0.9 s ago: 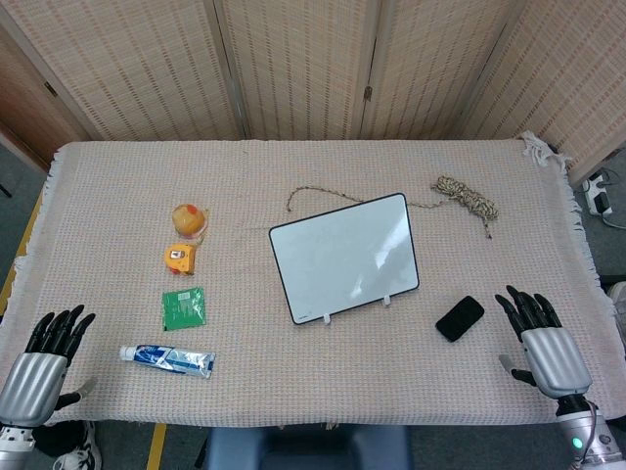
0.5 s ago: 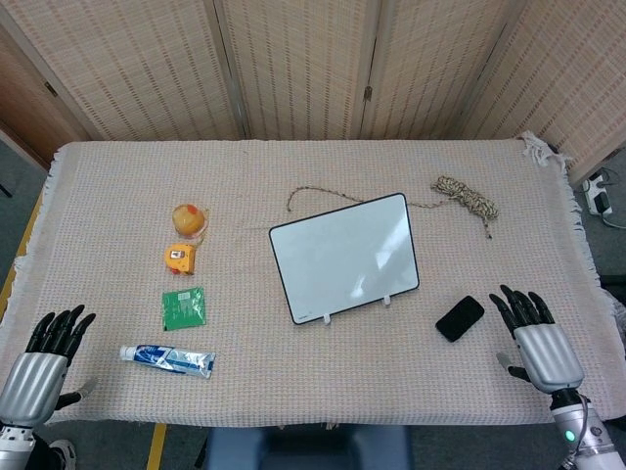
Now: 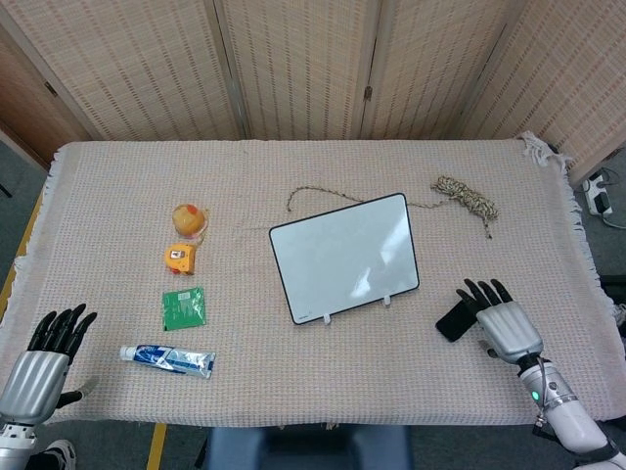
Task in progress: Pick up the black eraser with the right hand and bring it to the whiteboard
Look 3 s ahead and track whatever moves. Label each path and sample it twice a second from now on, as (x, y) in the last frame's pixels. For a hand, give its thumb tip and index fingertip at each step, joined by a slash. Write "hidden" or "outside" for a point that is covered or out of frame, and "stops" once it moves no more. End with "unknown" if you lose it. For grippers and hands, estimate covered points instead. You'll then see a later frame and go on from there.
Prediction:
black eraser: (460, 318) (460, 318) (460, 318) (462, 316) (434, 291) (389, 258) (375, 247)
right robot hand: (481, 343)/(458, 291) (473, 342)/(452, 300) (468, 339)/(451, 305) (468, 334)/(454, 301) (442, 308)/(433, 276) (397, 277)/(388, 245) (384, 268)/(376, 237)

